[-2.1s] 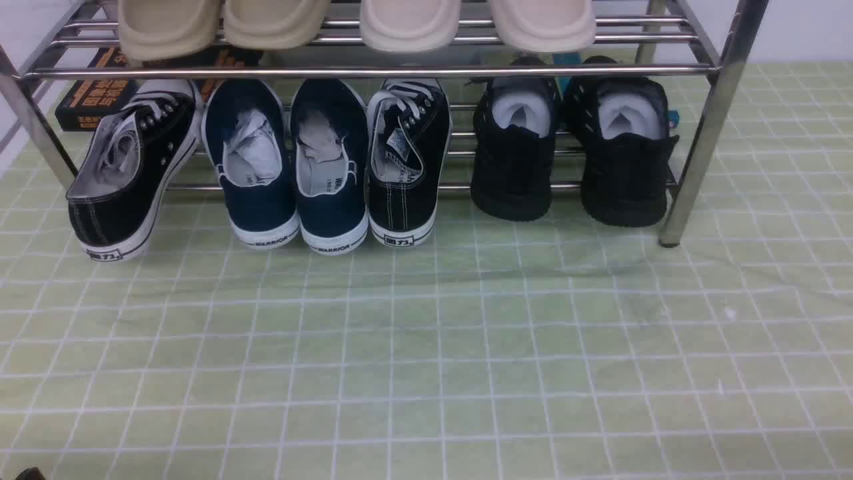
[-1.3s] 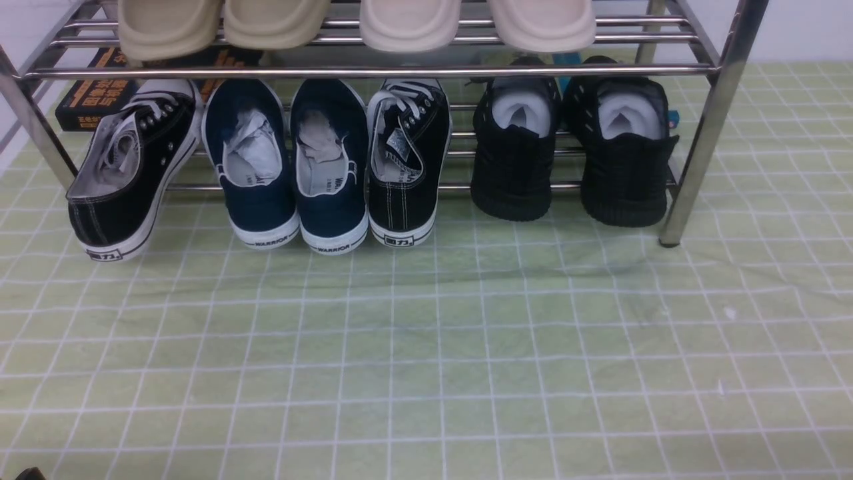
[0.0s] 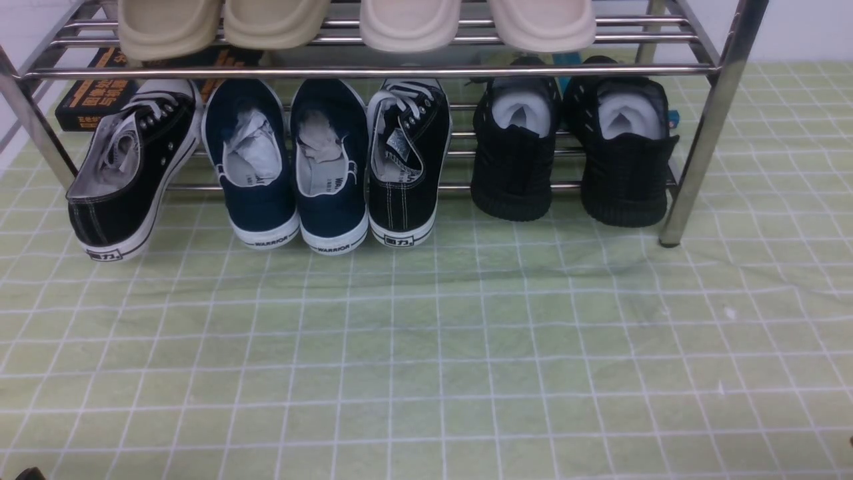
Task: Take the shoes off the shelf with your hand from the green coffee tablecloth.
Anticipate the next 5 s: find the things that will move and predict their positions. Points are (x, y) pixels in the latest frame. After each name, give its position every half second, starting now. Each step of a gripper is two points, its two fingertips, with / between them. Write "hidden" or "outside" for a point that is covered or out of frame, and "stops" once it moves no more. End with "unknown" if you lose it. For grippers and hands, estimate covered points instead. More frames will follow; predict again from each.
black knit sneaker: (618, 144) (618, 144) (618, 144) (618, 144) (618, 145) (625, 146) (666, 152) (644, 225) (538, 322) (502, 362) (492, 370)
robot's right gripper: outside outside (739, 222)/(758, 221) (603, 128)/(638, 119) (589, 126)/(624, 123) (600, 146)/(608, 145) (660, 123)/(662, 123) (684, 203)/(687, 203) (505, 330)/(508, 329) (472, 368)/(475, 367) (442, 417)/(461, 411)

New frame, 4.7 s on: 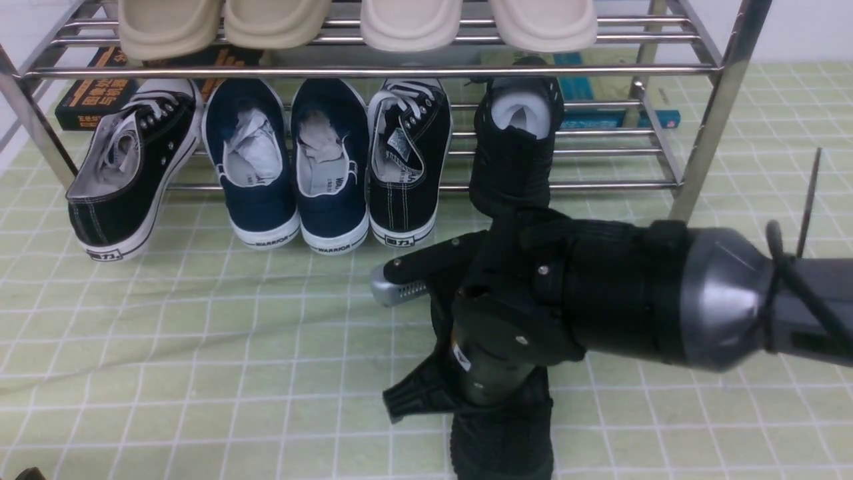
black knit sneaker: (514, 141) (514, 141) (514, 141) (514, 141) (514, 141) (534, 145) (553, 149) (488, 270) (382, 385) (359, 367) (375, 346)
robot's right gripper: (465, 396)/(469, 394) (417, 437)/(466, 421) (473, 213)/(538, 198) (470, 142)/(521, 132) (475, 127)/(523, 113) (471, 149)/(516, 138) (524, 135)/(526, 134) (549, 168)/(552, 166) (353, 366)/(355, 363) (316, 372)/(319, 369) (350, 349)/(353, 347)

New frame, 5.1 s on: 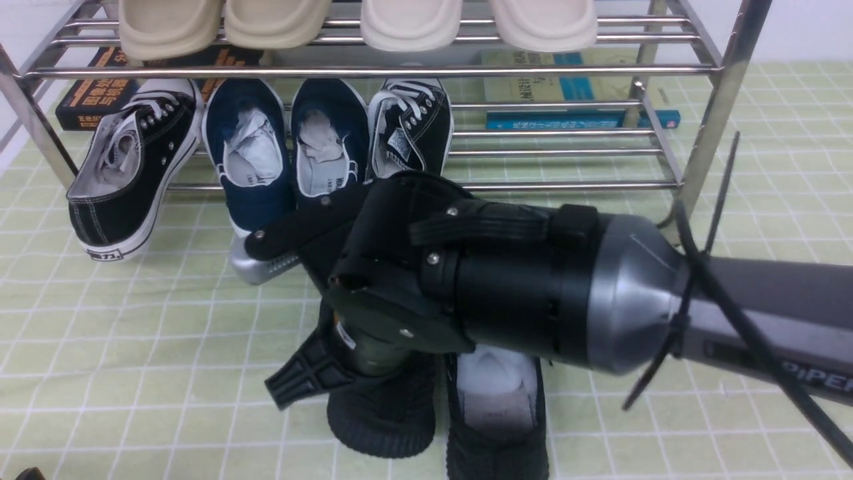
robot's right gripper: (360, 355)/(364, 352) (356, 414)/(368, 409) (340, 398)/(396, 359) (614, 163)/(614, 163) (754, 336)/(755, 335) (692, 437)/(692, 434) outside outside outside outside outside

